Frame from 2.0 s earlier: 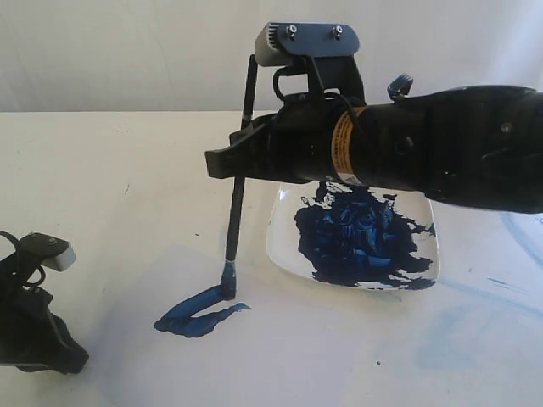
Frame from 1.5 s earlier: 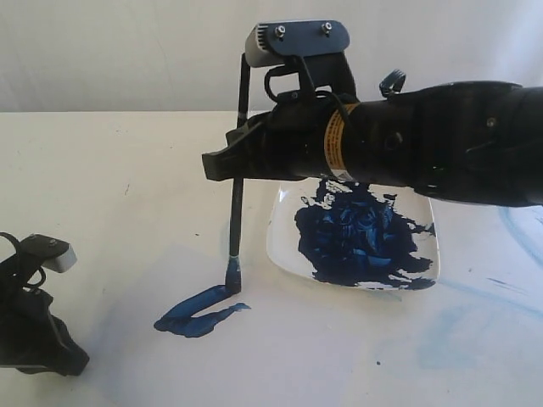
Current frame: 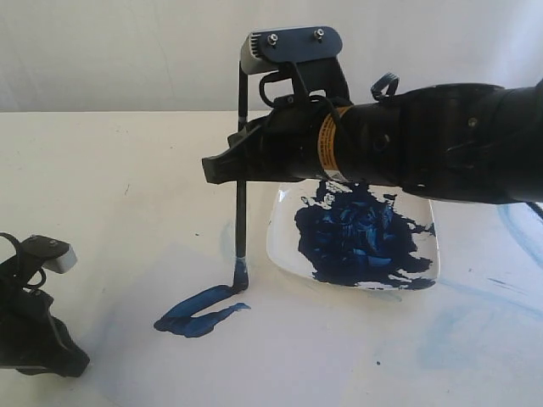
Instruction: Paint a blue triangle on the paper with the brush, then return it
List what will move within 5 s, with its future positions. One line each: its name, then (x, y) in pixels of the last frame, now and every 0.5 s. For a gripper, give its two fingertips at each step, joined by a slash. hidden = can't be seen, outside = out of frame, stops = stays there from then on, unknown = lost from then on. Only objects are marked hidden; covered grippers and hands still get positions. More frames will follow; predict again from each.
black paintbrush: (242, 176) (247, 181) (256, 191) (264, 194) (272, 179) (244, 157) (224, 192) (225, 200) (218, 188) (219, 201) (222, 208)
robot's right gripper: (230, 146)/(240, 143) (237, 155)/(246, 152) (247, 164)/(256, 161) (256, 171)/(266, 168) (265, 154)/(275, 151) (248, 108)/(259, 106) (217, 172)/(227, 169) (221, 172)/(231, 168) (214, 155)/(223, 151) (217, 169)/(226, 166) (219, 178)/(229, 175)

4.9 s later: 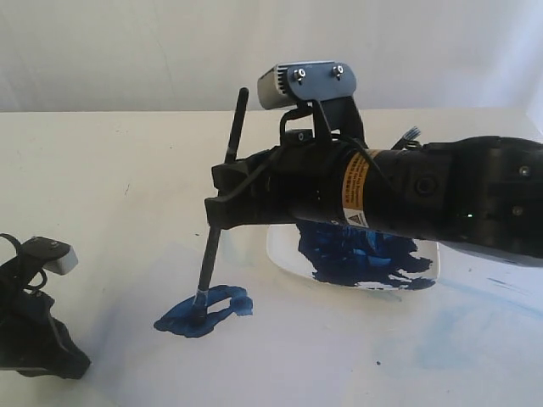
black paintbrush: (219, 207) (232, 210) (243, 203) (267, 193) (297, 161) (369, 119) (490, 150) (507, 220) (528, 185) (481, 182) (434, 179)
robot's left gripper: (91, 319)/(93, 320) (91, 319)/(93, 320) (91, 319)/(93, 320) (91, 319)/(93, 320) (93, 318)/(95, 319) (105, 271)/(107, 273) (36, 188)/(38, 189) outside stops
robot's right gripper: (215, 176)/(224, 173) (229, 182)/(239, 179) (239, 178)/(249, 175) (273, 170)/(283, 167) (283, 137)/(294, 134) (362, 76)/(375, 74) outside outside outside (503, 41)/(514, 48) (464, 98)/(469, 106)

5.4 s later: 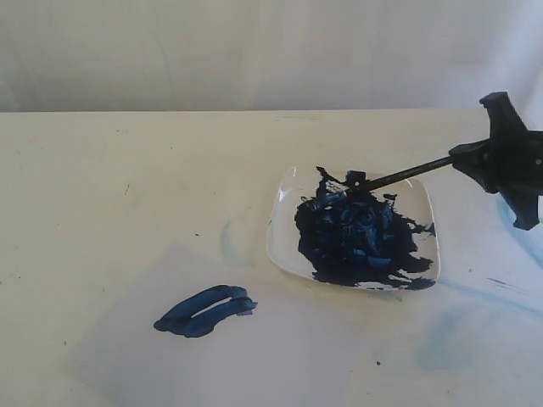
black paintbrush: (396, 177) (413, 197) (427, 213) (429, 215) stops
robot's right gripper: (453, 153)/(455, 161) (475, 178)/(476, 187) (476, 197)/(477, 205) (477, 180)/(483, 224) (458, 187)/(467, 219) (483, 168)/(484, 169) (513, 103)/(513, 103) (513, 128)/(513, 128) (464, 178)/(464, 178) stops

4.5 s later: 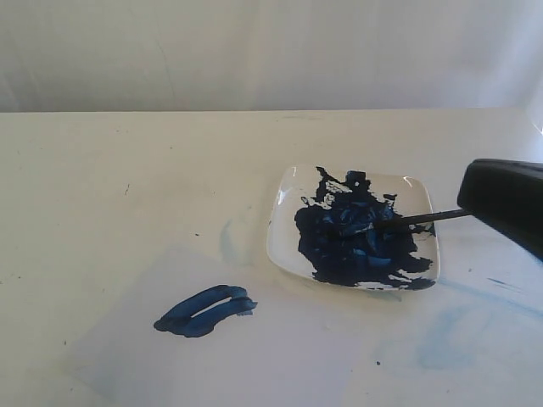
robot's right gripper: (463, 177)/(463, 177) (463, 177)/(463, 177) (463, 177)/(463, 177) (463, 177)/(463, 177) (463, 177)/(463, 177) (463, 177)/(463, 177) (461, 179)/(461, 179) (478, 197)/(478, 197) (538, 135)/(538, 135) outside outside

